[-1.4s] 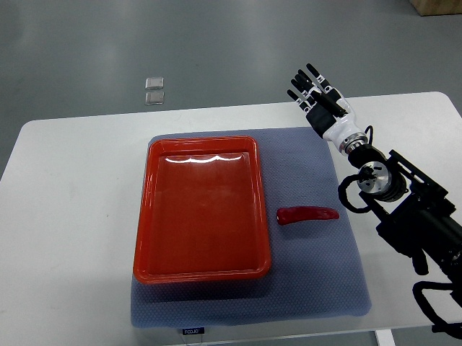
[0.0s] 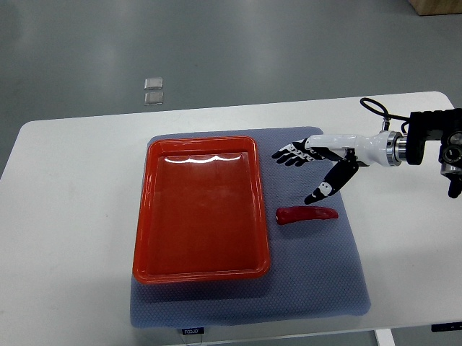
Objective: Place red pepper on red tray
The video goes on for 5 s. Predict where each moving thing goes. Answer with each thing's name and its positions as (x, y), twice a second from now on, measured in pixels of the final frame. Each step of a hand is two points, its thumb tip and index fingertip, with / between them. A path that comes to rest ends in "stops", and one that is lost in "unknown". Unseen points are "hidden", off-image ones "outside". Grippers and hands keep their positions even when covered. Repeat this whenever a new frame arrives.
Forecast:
red pepper: (307, 214) (307, 214) (307, 214) (307, 214) (308, 213) (311, 193) (288, 171) (231, 182) (205, 200) (202, 207) (202, 208)
five-fingered robot hand: (306, 201)/(273, 156) (305, 223)/(275, 178) (306, 228)/(279, 186) (306, 227)/(283, 196) (306, 224)/(288, 204) (309, 202)/(293, 190) (287, 179)/(271, 167) (229, 190)/(215, 177) (203, 208)/(189, 195) (206, 211)/(186, 189) (211, 150)/(200, 121)

